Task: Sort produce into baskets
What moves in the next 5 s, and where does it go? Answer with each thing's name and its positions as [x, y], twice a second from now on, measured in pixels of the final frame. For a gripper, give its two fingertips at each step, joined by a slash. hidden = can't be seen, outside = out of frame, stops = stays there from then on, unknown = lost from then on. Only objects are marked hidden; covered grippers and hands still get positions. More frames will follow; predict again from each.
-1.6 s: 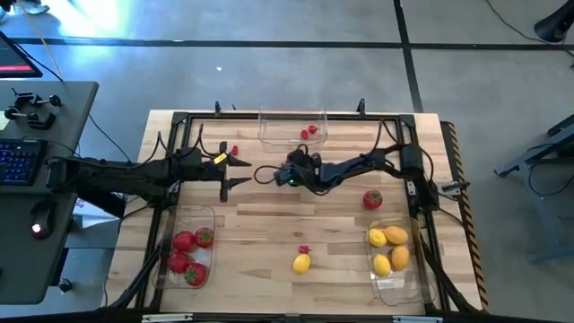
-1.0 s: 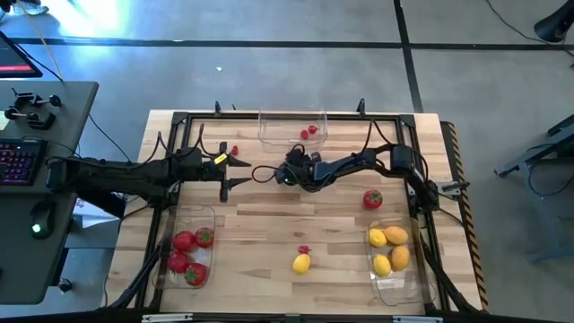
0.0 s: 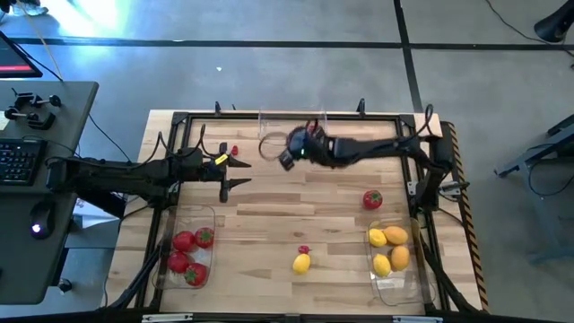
robot's right gripper: [288, 144]/[292, 142] [291, 130]/[294, 128] [294, 137]/[297, 135] [296, 139]/[302, 134] [298, 138]/[300, 135] [289, 136]/[289, 135] [301, 155]/[301, 155] [336, 187]/[337, 187] [367, 198]/[375, 190] [372, 204]/[382, 191] [372, 205]/[380, 192]

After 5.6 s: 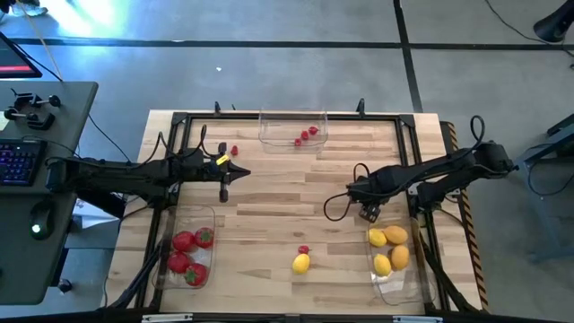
large red tomato: hidden hidden hidden hidden hidden hidden hidden [305, 192] [292, 186] [287, 182] [286, 181]
robot's left gripper: [251, 173]/[251, 173] [251, 173]/[251, 173] [251, 173]/[251, 173] [251, 173]/[251, 173] [251, 173]/[251, 173] [251, 173]/[251, 173] [251, 173]/[251, 173] [251, 174]/[251, 174] [258, 181]/[258, 187] [266, 179]/[269, 194] [273, 177]/[278, 194]
robot's right gripper: [371, 208]/[378, 194] [367, 207]/[374, 195] [354, 202]/[358, 196] [353, 207]/[358, 198] [353, 204]/[362, 188] [358, 201]/[367, 186] [358, 200]/[365, 188] [314, 199]/[319, 187] [289, 190]/[292, 177] [286, 187]/[289, 175] [285, 185]/[288, 174]

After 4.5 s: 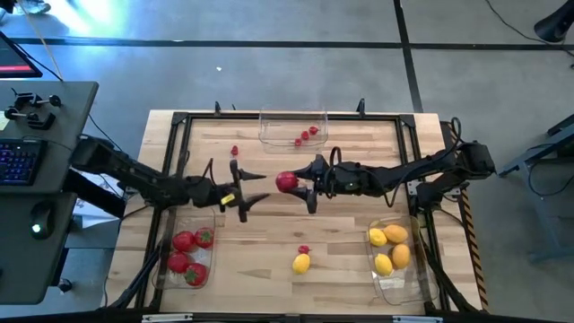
large red tomato: [287, 182] [286, 181] [285, 179] [284, 174] [282, 166] [287, 158] stops
robot's left gripper: [266, 179]/[269, 194] [273, 177]/[278, 194] [273, 174]/[279, 192] [270, 173]/[275, 185] [267, 175]/[268, 175] [267, 166]/[274, 178] [272, 157]/[282, 175] [276, 159]/[286, 176] [279, 155]/[290, 171] [280, 152]/[289, 165] [280, 153]/[287, 163]
robot's right gripper: [286, 187]/[289, 175] [285, 185]/[288, 174] [285, 186]/[288, 175] [285, 180]/[289, 168] [281, 171]/[284, 159] [290, 163]/[291, 151] [291, 162]/[291, 151] [291, 161]/[291, 150] [289, 164]/[289, 153] stops

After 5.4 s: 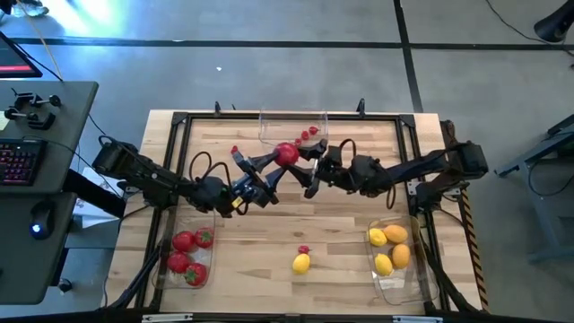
large red tomato: [286, 154] [284, 151] [278, 156] [256, 176] [229, 196] [190, 218] stops
robot's left gripper: [279, 152]/[287, 162] [278, 151]/[286, 161] [275, 157]/[280, 165] [261, 168]/[264, 176] [227, 200]/[225, 211] [189, 209]/[188, 219] [190, 214]/[191, 225] [187, 215]/[189, 230] [200, 211]/[199, 221] [223, 182]/[224, 185] [237, 161]/[237, 162]
robot's right gripper: [286, 165]/[290, 150] [293, 168]/[298, 151] [303, 170]/[309, 156] [302, 171]/[306, 162] [302, 171]/[306, 163] [303, 172]/[307, 163] [303, 172]/[307, 163] [303, 172]/[307, 163] [303, 175]/[307, 166] [296, 183]/[300, 175] [296, 187]/[299, 178]

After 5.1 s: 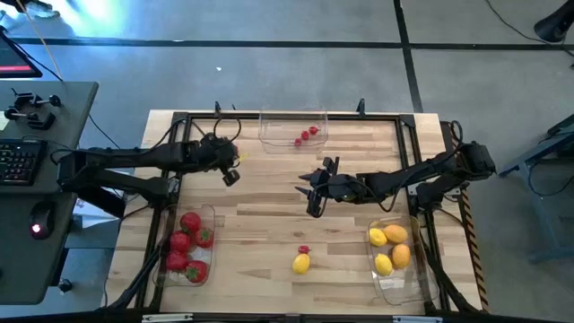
small red fruit: hidden hidden hidden hidden hidden [253, 135] [266, 135] [278, 134] hidden hidden hidden
robot's left gripper: [235, 157]/[236, 158] [233, 146]/[241, 153] [231, 146]/[239, 152] [233, 149]/[239, 155] [239, 154]/[240, 156] [251, 136]/[253, 139] [274, 130]/[275, 133] [281, 133]/[282, 136] [280, 137]/[282, 141] [277, 138]/[279, 146] [291, 129]/[291, 131]

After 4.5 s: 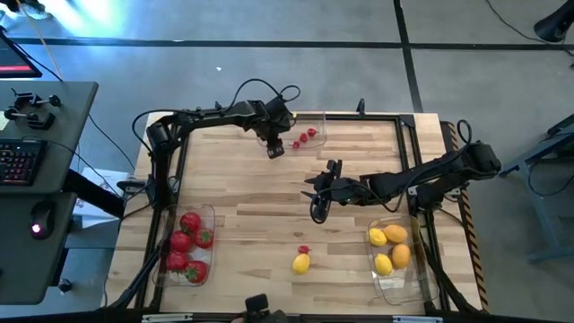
yellow lemon: [301, 263] [301, 263] [301, 263] [301, 263] [301, 263] hidden hidden hidden hidden hidden [391, 249]
robot's left gripper: [277, 138]/[279, 146] [291, 129]/[291, 131] [293, 135]/[293, 135] [271, 175]/[271, 175] [264, 189]/[264, 189] stops
robot's right gripper: [302, 191]/[305, 182] [303, 191]/[306, 182] [304, 193]/[307, 184] [300, 224]/[299, 214] [305, 250]/[303, 233] [306, 262]/[300, 244] [307, 269]/[297, 254] [301, 270]/[293, 255] [304, 265]/[299, 254] [325, 251]/[324, 238] [380, 249]/[386, 237]

